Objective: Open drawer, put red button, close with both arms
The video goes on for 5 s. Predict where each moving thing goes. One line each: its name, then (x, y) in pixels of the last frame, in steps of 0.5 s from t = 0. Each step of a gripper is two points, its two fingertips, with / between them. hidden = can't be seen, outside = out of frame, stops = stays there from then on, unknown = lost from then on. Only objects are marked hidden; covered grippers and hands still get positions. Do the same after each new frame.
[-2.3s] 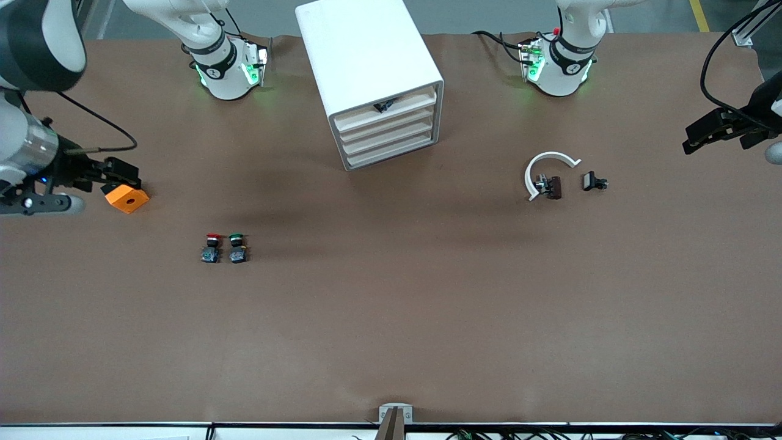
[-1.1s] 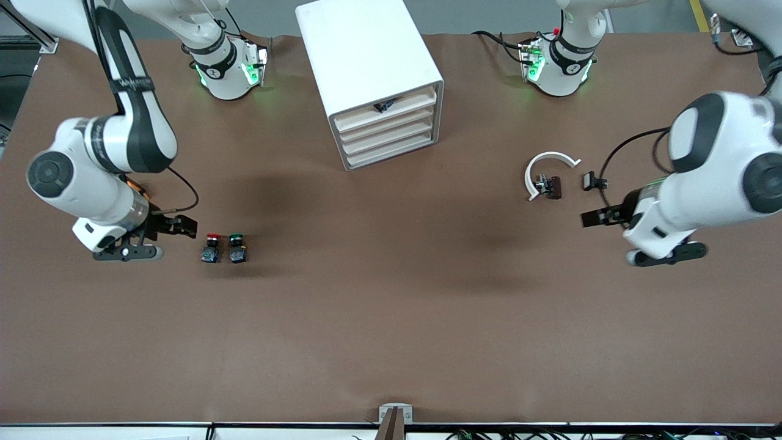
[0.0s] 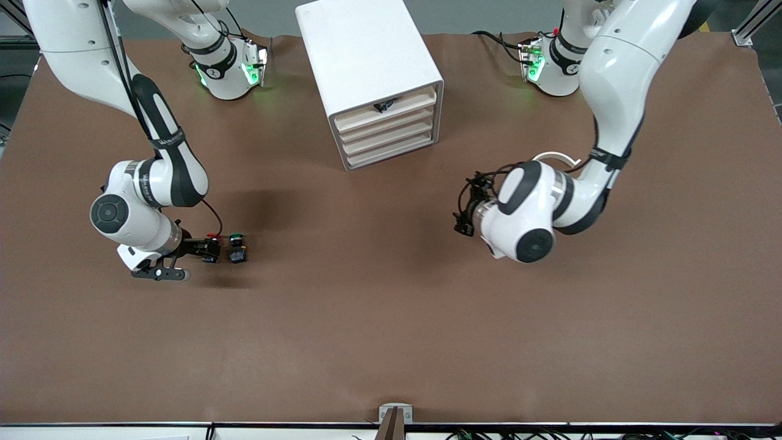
red push button: (211, 248) (211, 248) (208, 249) (201, 252) (189, 245) (211, 227) (241, 207) (295, 183) (342, 161) (382, 147) (393, 154)
white cabinet drawer: (379, 99) (379, 99) (379, 99) (379, 99) (379, 99) (379, 99) (380, 101) (384, 113) (394, 135) (401, 150) (401, 150)
robot's left gripper: (458, 213)/(470, 182) (433, 198)/(440, 166) (418, 162)/(420, 137) (407, 144)/(406, 129) (401, 136)/(400, 124) (395, 126)/(394, 116) (393, 120)/(393, 116) (405, 149)/(404, 146) (415, 171)/(414, 168) (427, 189)/(425, 179) (458, 231)/(460, 201)
robot's right gripper: (182, 253)/(214, 255) (188, 251)/(219, 253) (200, 252)/(213, 253) (194, 257)/(208, 258) (183, 250)/(198, 251) (198, 235)/(213, 238) (233, 207)/(248, 213) (289, 182)/(302, 191) (342, 152)/(352, 164) (375, 144)/(383, 156) (387, 151)/(395, 163)

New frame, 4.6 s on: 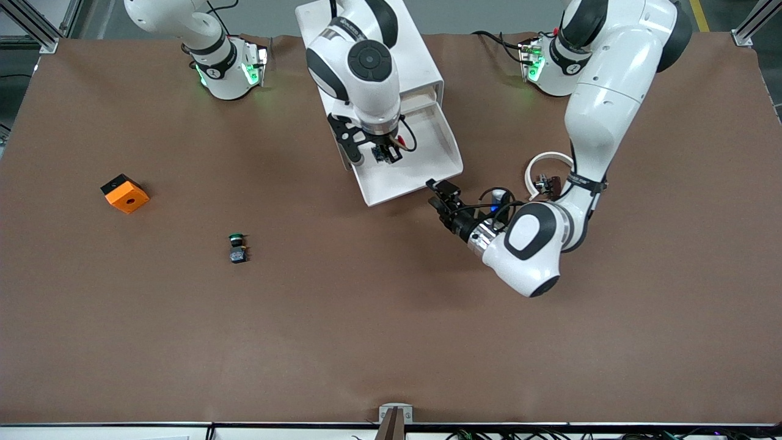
red push button: (389, 149) (395, 156) (400, 161) (400, 162) (399, 162) (394, 151) hidden hidden hidden hidden hidden
white cabinet drawer: (401, 150) (401, 150) (401, 150) (401, 150) (400, 149) (395, 138) (386, 116) (379, 99) stops
robot's left gripper: (430, 198)/(428, 182) (473, 241)/(477, 208) (510, 252)/(527, 217) (485, 243)/(517, 225) (439, 219)/(471, 209) (413, 190)/(445, 183) (397, 154)/(428, 147) (386, 136)/(417, 129) (384, 133)/(416, 129) (390, 152)/(422, 146) (455, 213)/(488, 198)
robot's right gripper: (381, 146)/(389, 158) (389, 153)/(396, 165) (391, 153)/(401, 169) (384, 133)/(403, 163) (309, 95)/(336, 129) (184, 78)/(224, 103) (76, 113)/(121, 119) (19, 150)/(69, 149) (34, 156)/(84, 158) stops

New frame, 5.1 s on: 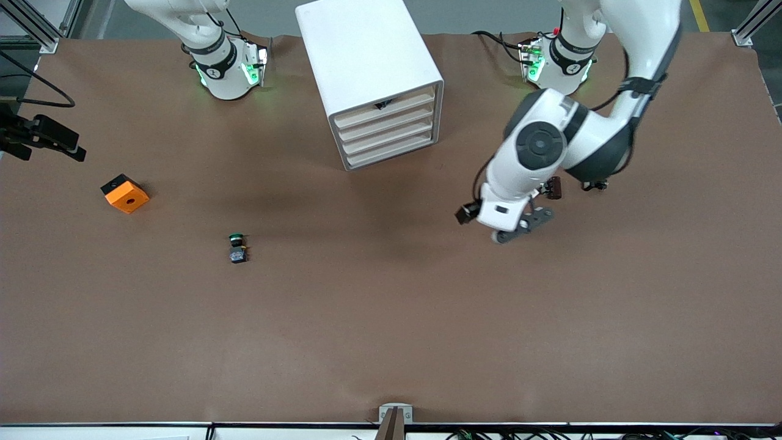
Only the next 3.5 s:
robot's left gripper: (467, 220)/(499, 203) (545, 247)/(580, 228) (631, 245)/(673, 229) (664, 204)/(715, 196) (686, 162)/(738, 157) (681, 133)/(734, 129) (667, 137)/(719, 135) (668, 138)/(720, 135)

